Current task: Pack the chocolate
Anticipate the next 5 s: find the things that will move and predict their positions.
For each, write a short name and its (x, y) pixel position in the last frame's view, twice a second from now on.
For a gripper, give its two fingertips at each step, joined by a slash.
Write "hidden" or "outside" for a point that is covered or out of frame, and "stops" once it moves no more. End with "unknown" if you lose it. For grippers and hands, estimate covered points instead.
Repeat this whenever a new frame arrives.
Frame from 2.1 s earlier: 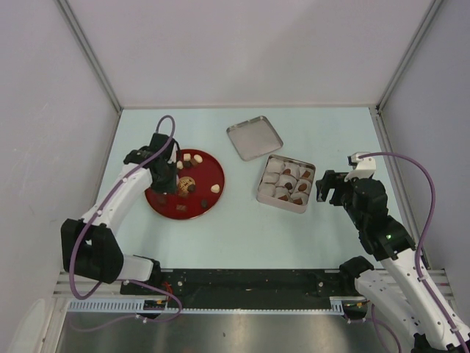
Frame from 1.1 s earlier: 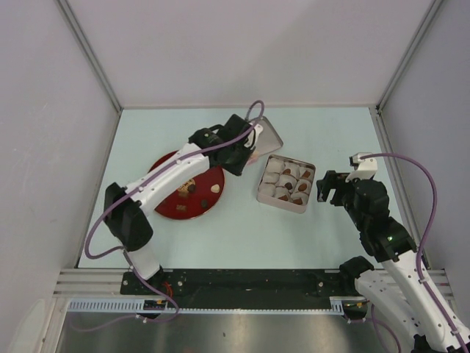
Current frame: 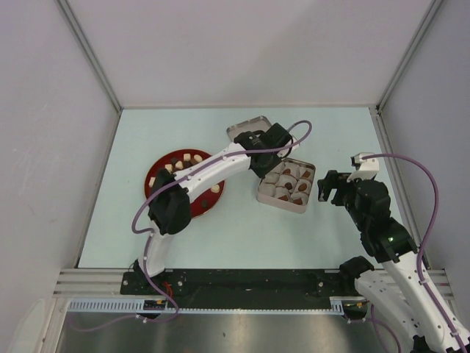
robot's left gripper: (258, 169)/(261, 173) (259, 172)/(262, 176) (259, 170)/(263, 176) (258, 161)/(263, 166) (218, 173)/(225, 176) (189, 196)/(197, 197) (177, 209)/(186, 209) (180, 207)/(188, 205) (178, 207)/(185, 206) (173, 204)/(179, 203) (178, 185)/(184, 185)

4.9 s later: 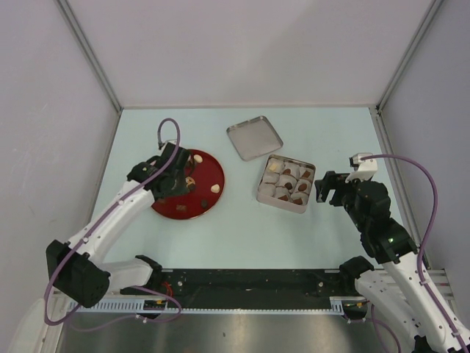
robot's left gripper: (175, 190)/(181, 190) (206, 173)/(211, 174) (247, 175)/(252, 178) (255, 184)/(258, 188) (255, 184)/(259, 188) (255, 183)/(258, 188) (255, 183)/(258, 188) (255, 182)/(259, 187) (240, 163)/(245, 167) (191, 177)/(196, 178) (159, 193)/(165, 193)

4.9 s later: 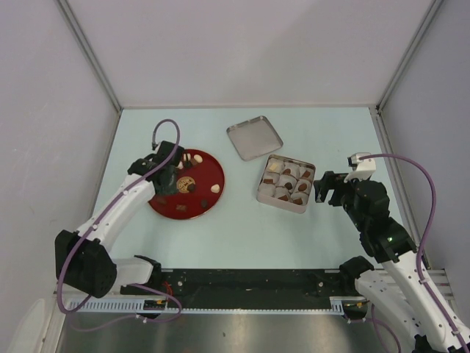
pink-tipped tongs: hidden hidden hidden hidden hidden hidden hidden (169, 174) (182, 169) (222, 171) (253, 183)
robot's left gripper: (161, 192)/(166, 192) (155, 193)/(161, 191) (153, 196)/(160, 194) (154, 199)/(161, 197) (160, 197)/(168, 195) (159, 198)/(166, 196) (159, 196)/(165, 194) (158, 188)/(164, 187) (179, 172)/(184, 172) (216, 172)/(222, 174) (251, 189)/(256, 192)

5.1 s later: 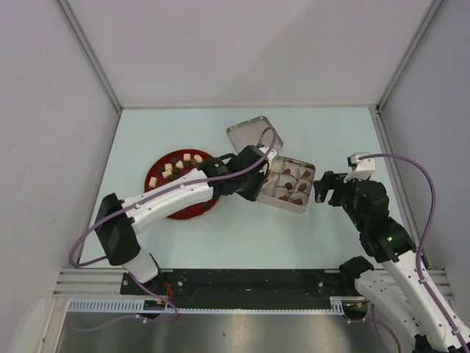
pink-tipped tongs: (258, 186) (258, 193) (255, 196) (255, 196) hidden hidden hidden (136, 201) stops
robot's left gripper: (253, 191)/(257, 194) (253, 194)/(258, 197) (248, 197)/(253, 201) (249, 196)/(255, 200) (244, 186)/(250, 188) (162, 181)/(168, 178) (130, 204)/(136, 199) (132, 214)/(144, 205) (138, 187)/(154, 177) (205, 142)/(220, 138) (228, 140)/(238, 137)

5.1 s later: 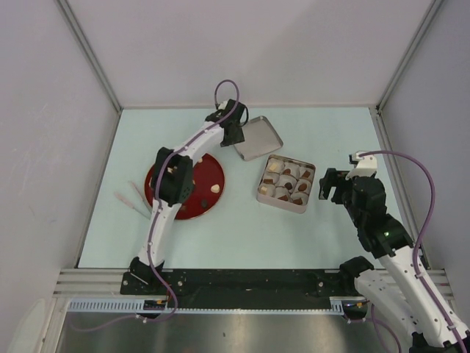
white chocolate cube: (274, 167) (274, 167) (274, 169) (274, 172) (270, 170) hidden hidden hidden hidden (261, 168) hidden
brown chocolate piece: (268, 181) (268, 181) (269, 183) (269, 187) (264, 185) (257, 182) (255, 181) (255, 181) (255, 181) (255, 181) hidden
white chocolate cube: (264, 190) (264, 190) (264, 192) (266, 196) (260, 194) (251, 190) stops
pink tin lid with rabbit picture: (255, 138) (255, 140) (253, 145) (246, 145) (240, 142) (243, 139) (250, 139) (262, 140) hidden hidden (269, 151)
square tin box with paper cups: (286, 184) (286, 184) (287, 186) (287, 189) (281, 187) (273, 185) stops
robot's left gripper: (229, 144)/(239, 142) (234, 150)/(237, 149) (230, 155)/(230, 155) (225, 143)/(225, 143) (215, 140)/(215, 140) (208, 137)/(208, 137) (220, 139)/(220, 139) (234, 141)/(234, 141) (231, 140)/(244, 139) (209, 145)/(228, 137) (225, 149)/(239, 138)
robot's right gripper: (322, 180)/(347, 180) (321, 180)/(346, 181) (315, 185)/(338, 187) (306, 191)/(326, 198) (286, 192)/(304, 197) (285, 175)/(302, 178) (275, 153)/(289, 157) (274, 145)/(279, 147) (286, 141)/(287, 141) (283, 151)/(285, 149) (273, 156)/(275, 155)

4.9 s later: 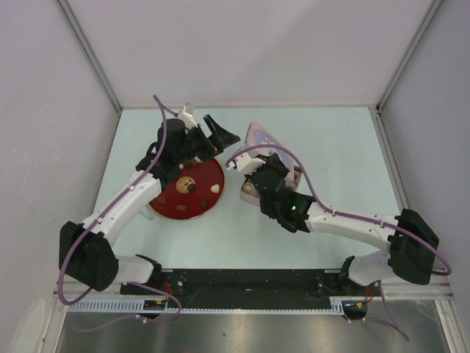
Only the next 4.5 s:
pink tin lid with rabbit picture: (269, 151) (265, 153) (261, 156) (260, 156) (260, 153) (262, 149) (269, 145) (285, 153) (289, 169) (284, 173)
robot's left gripper: (224, 149)/(238, 138) (230, 144)/(242, 132) (233, 154)/(245, 144) (246, 151)/(249, 148) (251, 148)/(252, 146) (254, 138)/(255, 137) (262, 131)/(263, 131) (279, 141)/(280, 140) (281, 157)/(282, 156) (274, 162)/(275, 161)
robot's right gripper: (274, 154)/(276, 153) (268, 161)/(269, 160) (263, 162)/(264, 161) (263, 164)/(264, 163) (262, 173)/(273, 162) (260, 190)/(280, 169) (294, 161)/(315, 162) (299, 164)/(311, 176) (301, 170)/(314, 184) (291, 177)/(304, 191)

